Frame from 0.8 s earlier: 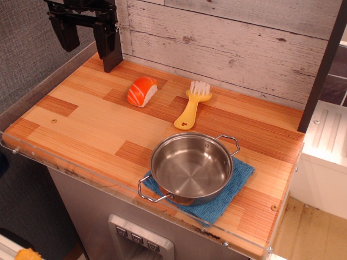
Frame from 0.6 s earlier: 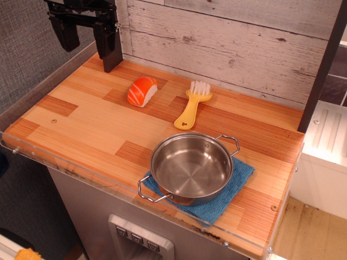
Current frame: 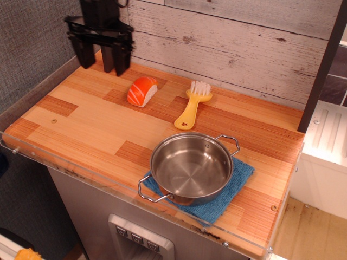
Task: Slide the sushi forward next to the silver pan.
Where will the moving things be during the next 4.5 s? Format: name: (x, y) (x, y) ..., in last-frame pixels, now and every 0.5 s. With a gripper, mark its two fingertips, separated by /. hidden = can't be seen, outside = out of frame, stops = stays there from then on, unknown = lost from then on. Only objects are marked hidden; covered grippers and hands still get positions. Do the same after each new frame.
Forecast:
orange and white salmon sushi: (143, 91) (143, 91) (142, 91) (129, 61) (110, 48) (104, 96) (110, 132) (109, 141) (106, 151) (105, 155)
black robot gripper: (89, 66)/(121, 73) (111, 79)/(142, 87) (127, 89)/(152, 96) (116, 61)/(138, 67) (94, 47)/(118, 53) (90, 96)/(113, 105) (97, 131)/(120, 141) (95, 140)/(118, 150) (91, 142)/(120, 156) (75, 108)/(108, 121)

